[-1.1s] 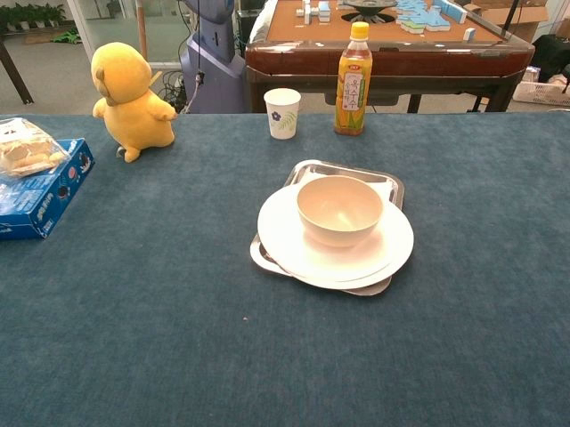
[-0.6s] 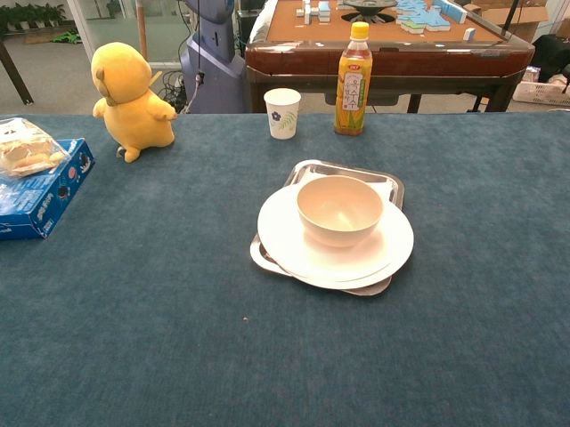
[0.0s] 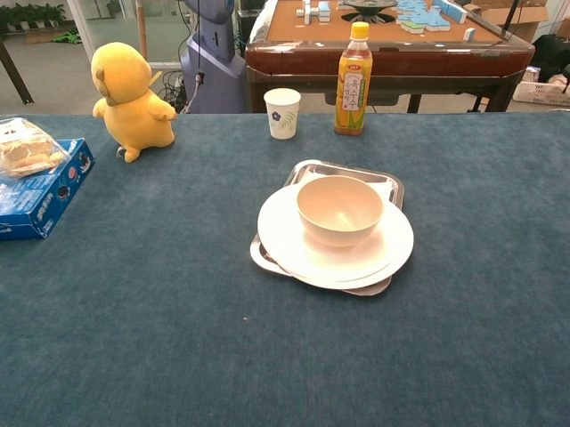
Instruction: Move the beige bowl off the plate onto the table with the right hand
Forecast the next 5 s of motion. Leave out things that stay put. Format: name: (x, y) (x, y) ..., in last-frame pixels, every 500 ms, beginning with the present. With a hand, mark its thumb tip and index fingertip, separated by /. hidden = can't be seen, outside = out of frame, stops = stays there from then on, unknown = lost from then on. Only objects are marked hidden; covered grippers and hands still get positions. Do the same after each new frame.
beige bowl: (340, 211) (340, 211) (340, 211) (340, 211) (340, 211) (341, 211) (350, 211) (379, 201) (397, 182) (438, 197) (454, 226)
right robot hand: outside (491, 205)/(464, 156) (420, 224)/(399, 183) (399, 236)/(380, 200) (377, 240)/(370, 216) (370, 243)/(368, 225) (370, 239)/(375, 225) (371, 235)/(379, 220) (383, 219)/(396, 205) (424, 234)/(439, 219) (448, 270)/(452, 247)

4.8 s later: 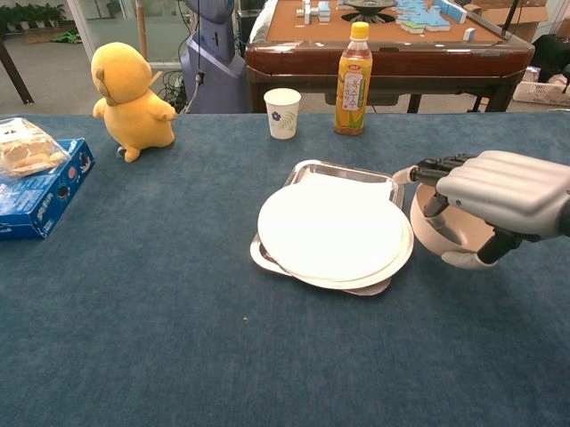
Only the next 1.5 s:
beige bowl: (456, 220) (452, 237) stops
right robot hand: (443, 257)/(460, 243) (456, 290)/(442, 254) (495, 238)/(467, 185) outside

